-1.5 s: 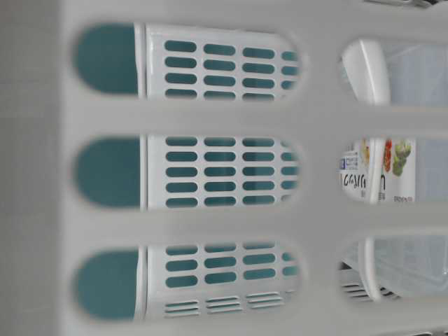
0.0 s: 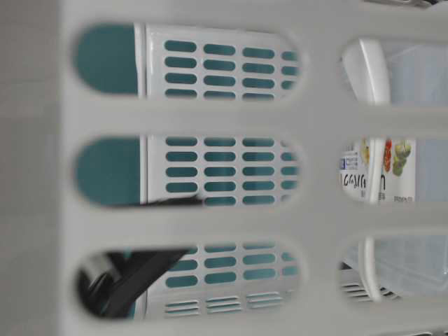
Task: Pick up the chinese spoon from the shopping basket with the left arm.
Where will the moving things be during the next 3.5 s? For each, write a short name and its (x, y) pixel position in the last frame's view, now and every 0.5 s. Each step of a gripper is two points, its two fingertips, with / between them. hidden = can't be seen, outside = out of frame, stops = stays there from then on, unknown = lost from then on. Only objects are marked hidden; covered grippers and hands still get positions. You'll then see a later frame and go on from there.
white chinese spoon: (368, 146) (371, 146) (373, 146) (364, 143) (118, 153) (76, 157) stops
black robot gripper: (204, 200)/(211, 237) (317, 183)/(319, 193) (426, 167)/(422, 150) (392, 164)/(391, 148) (146, 160)/(145, 148) (104, 163)/(103, 148) stops

